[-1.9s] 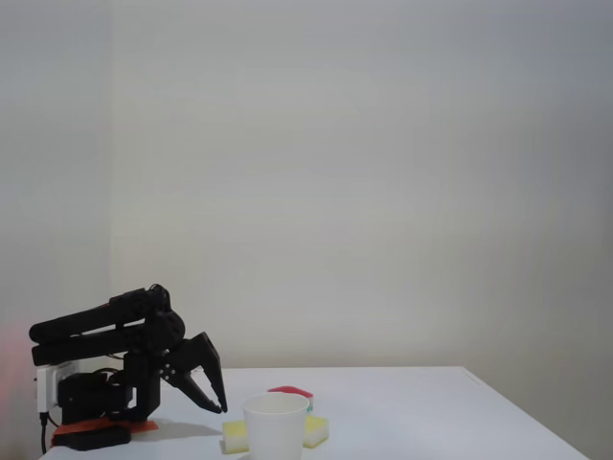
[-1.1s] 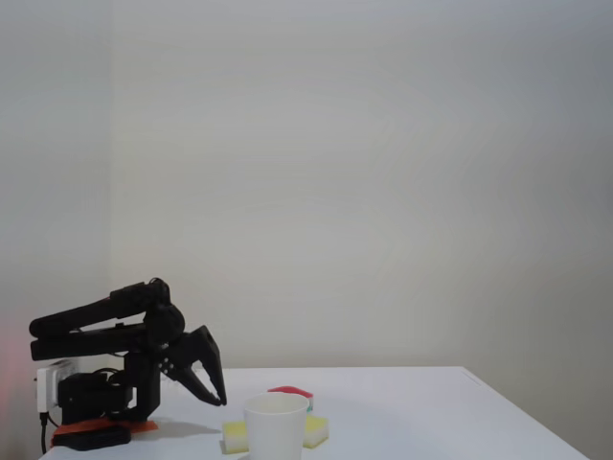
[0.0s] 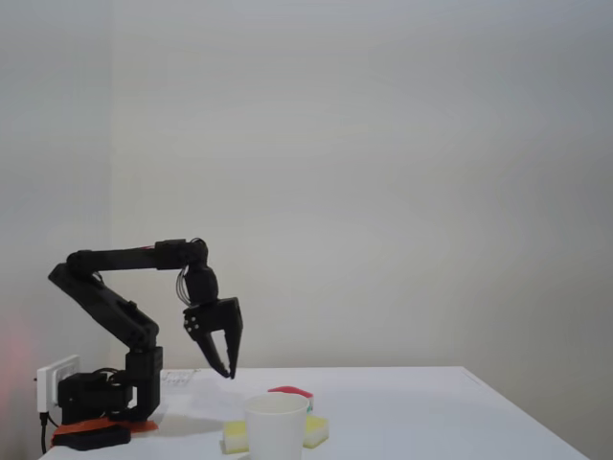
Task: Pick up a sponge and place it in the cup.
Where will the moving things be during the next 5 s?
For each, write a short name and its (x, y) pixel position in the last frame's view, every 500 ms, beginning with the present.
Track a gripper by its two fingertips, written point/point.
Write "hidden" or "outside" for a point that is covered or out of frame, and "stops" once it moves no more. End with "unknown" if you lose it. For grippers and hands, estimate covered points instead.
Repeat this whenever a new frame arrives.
black gripper: (227, 377)/(233, 378) (246, 379)/(252, 380) (256, 385)/(262, 387) (252, 394)/(259, 395) (249, 400)/(257, 401) (246, 403)/(253, 406) (243, 406)/(253, 410) (240, 409)/(255, 413) (236, 411)/(258, 417) (235, 418)/(261, 426) (242, 425)/(260, 431)

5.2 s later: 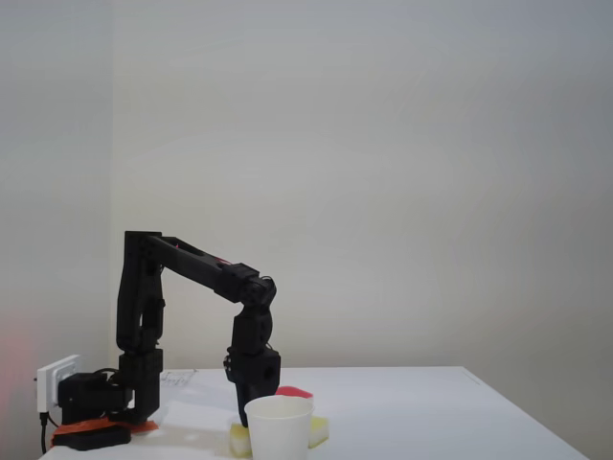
yellow and white sponge: (253, 437) (256, 420) (265, 386) (273, 364) (278, 359) (280, 368) (282, 381) (278, 390) (279, 414) stops
black gripper: (246, 426)/(259, 431) (247, 408)/(259, 416) (257, 377)/(269, 386) (264, 356)/(278, 363) (268, 351)/(283, 358) (270, 360)/(286, 368) (271, 374)/(290, 380) (258, 381)/(287, 384) (254, 383)/(282, 382) (272, 364)/(283, 365) (279, 345)/(284, 346)

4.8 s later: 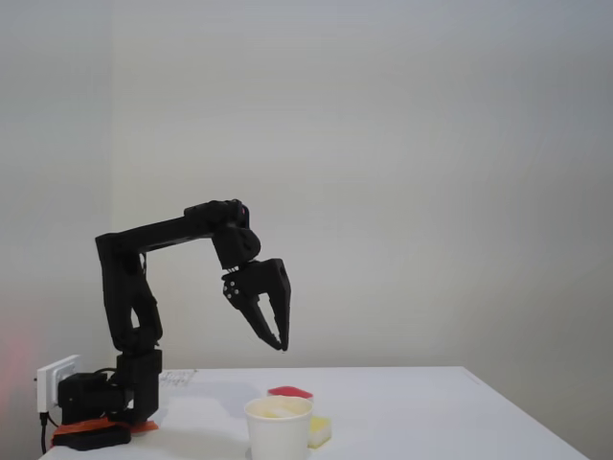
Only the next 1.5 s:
black gripper: (279, 349)/(284, 351) (279, 338)/(284, 339) (266, 339)/(271, 338) (259, 345)/(264, 344)

